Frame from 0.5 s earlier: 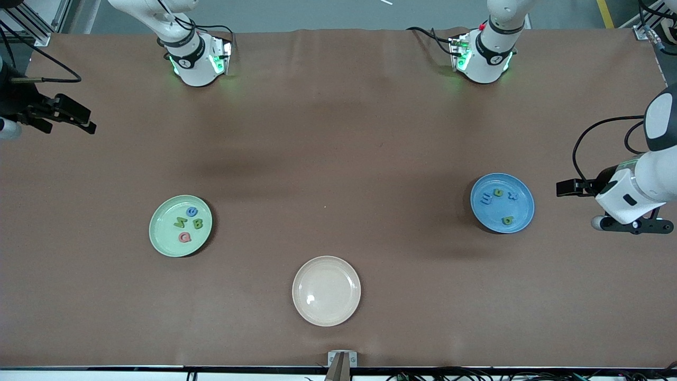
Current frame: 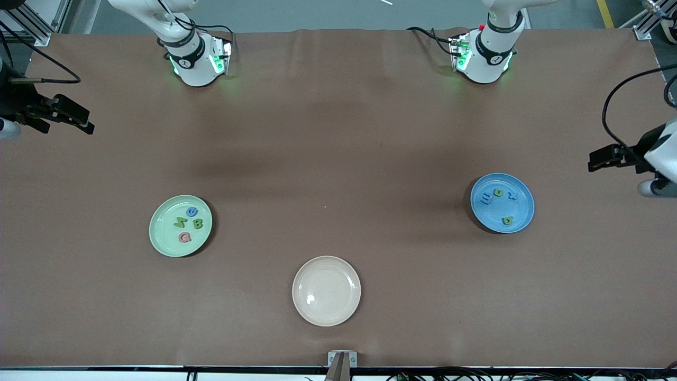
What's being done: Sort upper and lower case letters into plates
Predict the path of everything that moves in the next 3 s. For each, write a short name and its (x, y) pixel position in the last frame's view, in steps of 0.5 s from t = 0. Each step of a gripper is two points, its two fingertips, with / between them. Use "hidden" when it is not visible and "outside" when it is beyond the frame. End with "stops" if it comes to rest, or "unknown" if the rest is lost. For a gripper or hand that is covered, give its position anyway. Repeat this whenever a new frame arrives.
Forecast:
robot's left gripper: (590, 169)/(633, 170) (590, 156)/(634, 157) (591, 148)/(635, 149) (593, 145)/(639, 147) (597, 144)/(643, 145) (590, 134)/(637, 134) (598, 132)/(644, 131)

